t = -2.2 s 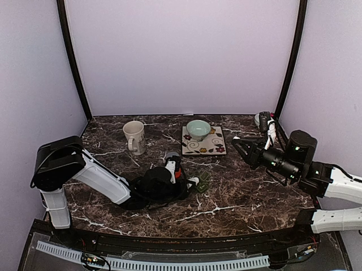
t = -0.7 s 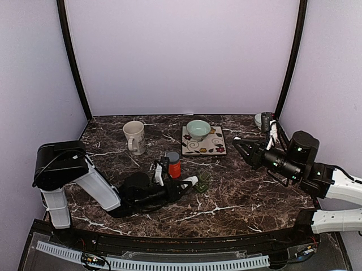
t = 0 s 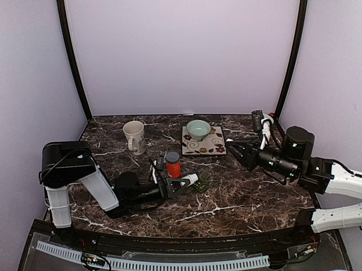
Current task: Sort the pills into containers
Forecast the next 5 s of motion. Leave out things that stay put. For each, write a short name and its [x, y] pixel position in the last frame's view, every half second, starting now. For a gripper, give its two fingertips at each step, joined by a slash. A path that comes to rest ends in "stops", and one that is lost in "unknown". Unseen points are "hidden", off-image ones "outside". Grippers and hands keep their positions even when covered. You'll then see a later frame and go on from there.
white pill bottle: [189, 180] [187, 168] [177, 143] [174, 144] [174, 145] [173, 147] [173, 147] [172, 147] [171, 146] [169, 145] [169, 144]
white bottle cap: [230, 141] [219, 136] [198, 129] [191, 133] [188, 139] [185, 141] [183, 141] [182, 140] stops
robot's left gripper: [187, 182]/[189, 182] [185, 169]/[185, 169] [176, 146]/[174, 146] [174, 145]/[169, 145] [174, 147]/[168, 146] [174, 149]/[168, 148] [173, 149]/[168, 148] [173, 149]/[168, 148] [173, 148]/[168, 148] [172, 146]/[166, 146] [171, 146]/[165, 146]
robot's right gripper: [226, 144]/[230, 142] [216, 139]/[220, 136] [196, 133]/[200, 130] [189, 135]/[192, 131] [186, 144]/[189, 140] [183, 146]/[186, 142] [181, 145]/[185, 141] [181, 144]/[184, 140] stops

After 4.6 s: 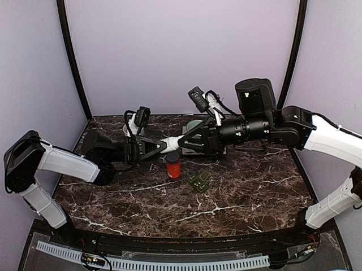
white pill bottle: [169, 145] [169, 144] [168, 142] [170, 135] [170, 137] [171, 141] [172, 145] [172, 149] [172, 153] [169, 153] [167, 149]
white bottle cap: [180, 139] [180, 138] [178, 136] [180, 130] [179, 132] [180, 138] [181, 142] [181, 146] [178, 146] [174, 144] hidden
robot's left gripper: [172, 146]/[166, 146] [171, 146]/[165, 146] [171, 145]/[165, 145] [174, 136]/[167, 136] [175, 135]/[168, 137] [176, 145]/[170, 147] [176, 145]/[171, 148] [175, 148]/[171, 154] [179, 155]/[179, 162] [172, 153]/[176, 161] [169, 147]/[177, 154]
robot's right gripper: [179, 143]/[182, 139] [178, 143]/[181, 139] [176, 142]/[179, 138] [175, 134]/[178, 131] [175, 133]/[178, 130] [177, 146]/[180, 142] [177, 146]/[180, 143] [176, 150]/[180, 148] [172, 147]/[177, 147] [168, 147]/[173, 147] [167, 143]/[173, 145]

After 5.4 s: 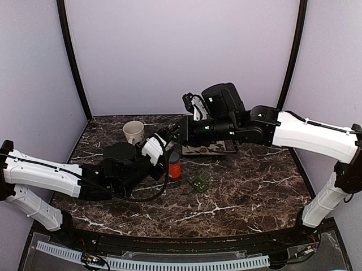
white pill bottle: [167, 145] [165, 142] [158, 131] [161, 132] [176, 148] [178, 154] [179, 155] [178, 155] [176, 153] [174, 150] [172, 147]
white bottle cap: hidden [169, 134] [161, 123] [165, 125] [182, 141] [184, 146] [185, 148] [184, 147] [182, 145] [180, 141] [177, 139]
robot's left gripper: [166, 141]/[174, 149] [167, 137]/[176, 145] [160, 130]/[168, 137] [164, 134]/[169, 141] [184, 153]/[183, 160] [185, 158]/[182, 164] [186, 159]/[184, 165] [185, 161]/[183, 167] [184, 160]/[183, 166] [180, 148]/[182, 154] [175, 146]/[181, 153]
robot's right gripper: [165, 138]/[171, 139] [159, 136]/[169, 138] [171, 143]/[182, 143] [188, 144]/[197, 137] [188, 147]/[195, 137] [186, 144]/[192, 135] [183, 147]/[186, 142] [182, 149]/[184, 145] [180, 149]/[183, 146] [173, 137]/[179, 135] [170, 138]/[177, 137]

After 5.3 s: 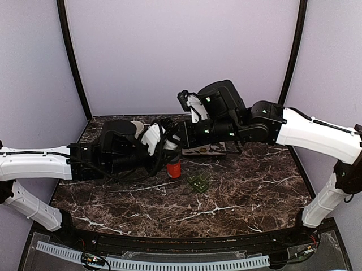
white pill bottle: [170, 146] [169, 144] [167, 135] [168, 132] [171, 136] [173, 140] [173, 141] [175, 142] [180, 143] hidden hidden
white bottle cap: [175, 138] [174, 137] [171, 127] [171, 125] [175, 129] [177, 133] [178, 134] [180, 135] [184, 137] hidden hidden
robot's left gripper: [172, 145]/[178, 153] [169, 143]/[176, 151] [169, 132]/[176, 140] [172, 132]/[179, 140] [175, 138]/[181, 147] [176, 139]/[182, 148] [177, 140]/[182, 149] [174, 140]/[181, 150] [163, 141]/[175, 155] [152, 149]/[165, 160] [150, 162]/[161, 171]
robot's right gripper: [168, 139]/[175, 138] [166, 137]/[174, 136] [169, 136]/[181, 134] [176, 136]/[188, 134] [173, 136]/[185, 133] [168, 141]/[181, 138] [166, 142]/[177, 139] [168, 142]/[176, 139] [182, 136]/[190, 134] [219, 149]/[227, 148] [233, 162]/[240, 161]

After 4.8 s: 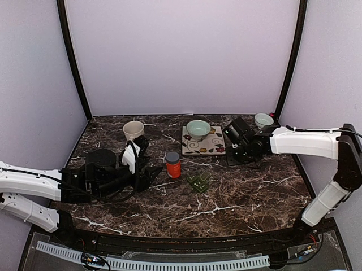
white pill bottle: hidden [238, 162] [236, 153] hidden hidden [236, 153] hidden hidden hidden hidden hidden
robot's left gripper: [150, 158]/[162, 168] [153, 164]/[164, 173] [154, 166]/[165, 174] [155, 167]/[166, 175] [155, 167]/[166, 175] [159, 172]/[165, 176] [173, 181]/[174, 182] [188, 190]/[189, 190] [188, 195]/[189, 196] [185, 192]/[186, 192] [188, 192]/[188, 192]
robot's right gripper: [230, 158]/[237, 157] [235, 161]/[242, 161] [234, 151]/[241, 151] [232, 151]/[240, 151] [233, 153]/[243, 153] [228, 146]/[239, 146] [223, 155]/[225, 155] [215, 165]/[216, 164] [210, 169]/[211, 169] [208, 171]/[209, 171] [206, 173]/[207, 173]

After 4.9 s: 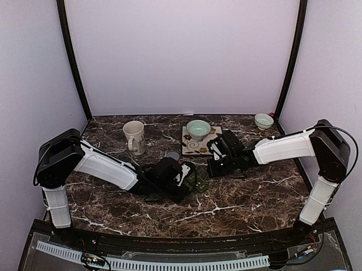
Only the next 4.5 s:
robot's left gripper: [187, 192]/[188, 192] [188, 191]/[189, 191] [189, 190]/[189, 190] [189, 189]/[189, 190] [189, 188]/[189, 189] [189, 187]/[190, 188] [189, 187]/[190, 188] [189, 187]/[190, 188] [189, 187]/[190, 188] [184, 185]/[185, 186]
robot's right gripper: [207, 172]/[208, 172] [205, 174]/[206, 174] [202, 177]/[205, 176] [199, 177]/[205, 176] [198, 178]/[205, 178] [196, 181]/[204, 180] [195, 184]/[203, 183] [192, 185]/[200, 184] stops

